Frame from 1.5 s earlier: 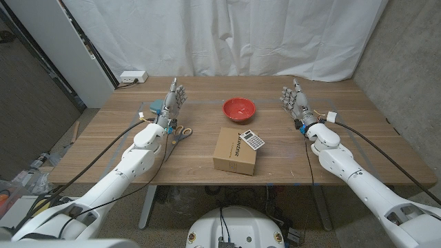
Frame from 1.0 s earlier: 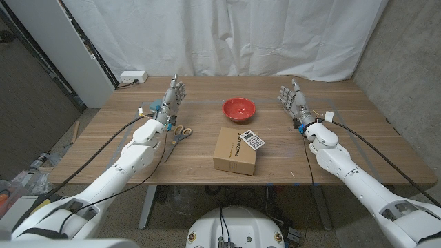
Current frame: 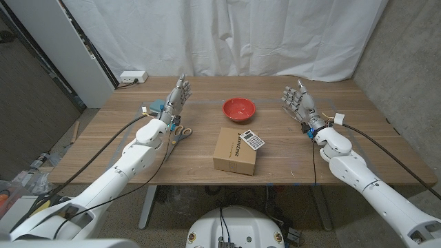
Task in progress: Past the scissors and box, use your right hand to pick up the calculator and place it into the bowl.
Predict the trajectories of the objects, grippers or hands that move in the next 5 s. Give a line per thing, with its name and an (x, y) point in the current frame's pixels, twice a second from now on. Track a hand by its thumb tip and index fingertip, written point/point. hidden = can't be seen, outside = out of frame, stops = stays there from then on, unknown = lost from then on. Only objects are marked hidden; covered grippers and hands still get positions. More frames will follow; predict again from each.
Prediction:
left robot hand: (184, 74)/(188, 81) (183, 76)/(187, 82) (183, 77)/(186, 83) (182, 78)/(185, 84) (181, 78)/(185, 84) (180, 78)/(184, 84) (180, 77)/(184, 82) (180, 75)/(185, 81) (180, 73)/(184, 80) (177, 73)/(181, 79) (174, 75)/(178, 81)
right robot hand: (299, 81)/(286, 87) (302, 82)/(287, 88) (304, 83)/(289, 88) (307, 84)/(290, 89) (311, 87)/(294, 90) (315, 90)/(298, 93) (319, 93)/(302, 96) (319, 96)/(301, 99) (313, 101)/(298, 102) (305, 104)/(293, 104) (300, 105)/(292, 104)

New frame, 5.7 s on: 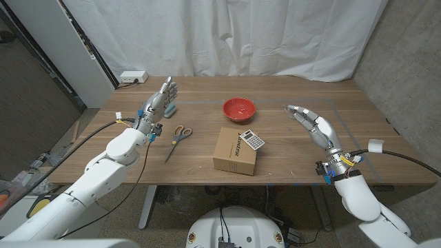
left robot hand: (170, 77)/(175, 83) (168, 76)/(173, 82) (167, 76)/(172, 81) (167, 76)/(172, 81) (168, 74)/(172, 81) (171, 72)/(174, 79) (172, 70)/(174, 77) (171, 70)/(174, 77) (169, 69)/(173, 77) (166, 68)/(170, 76) (165, 69)/(168, 76)
right robot hand: (295, 114)/(288, 106) (290, 120)/(286, 108) (286, 126)/(285, 111) (285, 134)/(284, 116) (285, 141)/(284, 121) (283, 147)/(282, 127) (283, 151)/(281, 131) (282, 153)/(279, 135) (280, 155)/(276, 137) (276, 153)/(272, 136) (273, 152)/(270, 136)

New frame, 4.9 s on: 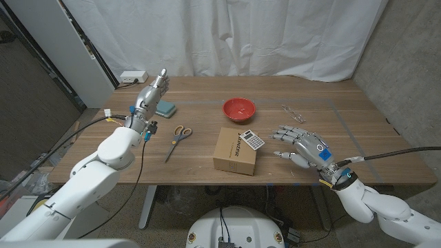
right robot hand: (274, 152)/(270, 136) (272, 152)/(269, 136) (268, 150)/(265, 136) (263, 150)/(259, 136) (262, 148)/(257, 136) (261, 147)/(256, 136) (261, 145)/(256, 136) (260, 144)/(255, 137) (260, 145)/(254, 139) stops

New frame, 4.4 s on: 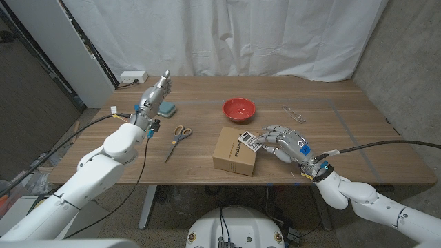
small white calculator: (251, 141) (252, 141) (253, 142) (255, 141) (257, 139) (258, 135) (259, 128) (260, 122) (260, 115) (263, 107) (263, 101)
left robot hand: (168, 70)/(170, 78) (168, 70)/(170, 78) (169, 70)/(171, 78) (168, 69)/(170, 78) (165, 69)/(168, 77) (161, 68)/(165, 76) (157, 68)/(163, 76) (152, 65)/(157, 72) stops
right robot hand: (260, 145)/(256, 141) (261, 143)/(257, 140) (263, 141)/(258, 139) (264, 138)/(259, 137) (265, 135)/(259, 134) (266, 129)/(260, 128) (267, 122)/(260, 121) (267, 116)/(261, 115) (269, 109)/(263, 108) (271, 101)/(264, 100) (271, 95)/(264, 94)

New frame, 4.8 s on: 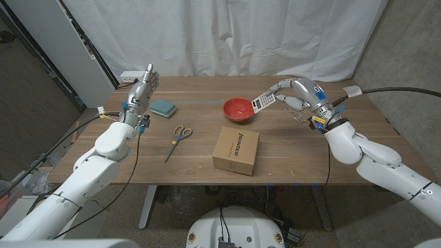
small white calculator: (264, 102) (260, 99) (257, 97) (253, 94) (250, 92) (247, 91) (244, 90) (243, 92) (243, 93) (241, 95) (239, 98)
right robot hand: (272, 96)/(265, 95) (269, 93)/(262, 92) (265, 90)/(258, 90) (262, 88)/(255, 87) (258, 87)/(251, 85) (255, 85)/(249, 84) (252, 86)/(246, 84) (251, 87)/(244, 86) (249, 88)/(243, 87) (248, 90)/(242, 89) (247, 92)/(240, 91)

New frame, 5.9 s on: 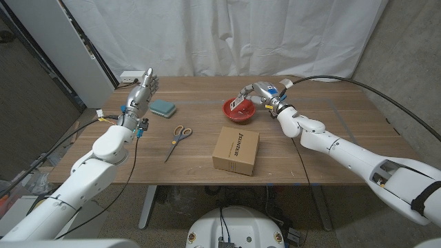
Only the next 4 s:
small white calculator: (237, 102) (236, 103) (235, 104) (237, 106) (238, 113) stops
right robot hand: (245, 97)/(238, 96) (244, 99)/(238, 98) (244, 100)/(238, 98) (244, 102)/(238, 99) (243, 104)/(239, 99) (242, 102)/(239, 96) (240, 98)/(239, 92) (241, 92)/(240, 85) (243, 86)/(243, 81)

